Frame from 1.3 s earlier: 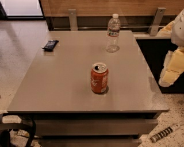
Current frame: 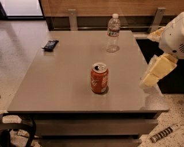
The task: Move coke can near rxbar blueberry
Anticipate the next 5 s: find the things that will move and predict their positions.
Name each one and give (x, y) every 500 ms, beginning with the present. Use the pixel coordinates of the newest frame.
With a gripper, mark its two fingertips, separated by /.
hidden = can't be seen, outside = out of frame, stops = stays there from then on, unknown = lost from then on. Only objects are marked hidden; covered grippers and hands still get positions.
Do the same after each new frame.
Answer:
red coke can: (99, 78) (99, 78) (99, 78) (99, 78) (99, 78) (99, 78) (99, 78) (99, 78) (99, 78) (98, 77) (95, 66)
robot gripper with yellow fingers: (143, 86)/(149, 37) (124, 94)/(135, 49) (111, 98)/(129, 57) (105, 95)/(128, 57) (102, 90)/(127, 56) (94, 87)/(119, 56) (87, 84)/(110, 59) (88, 77)/(103, 61) (89, 74)/(99, 62) (88, 74)/(98, 62) (84, 62)/(96, 51)

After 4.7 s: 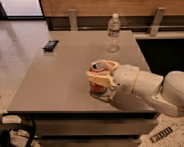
red coke can: (98, 77) (93, 61) (86, 45) (78, 30) (74, 24) (75, 28) (71, 31) (66, 34) (63, 38) (65, 40) (66, 40)
robot gripper with yellow fingers: (88, 74)/(98, 62) (82, 56)/(94, 45) (74, 39)/(87, 30) (65, 22)/(79, 15) (63, 16)/(76, 10) (65, 21)/(77, 15) (61, 25)/(73, 19) (57, 29)/(69, 23) (53, 34)/(65, 27) (55, 35)/(67, 29) (55, 36)/(68, 29)

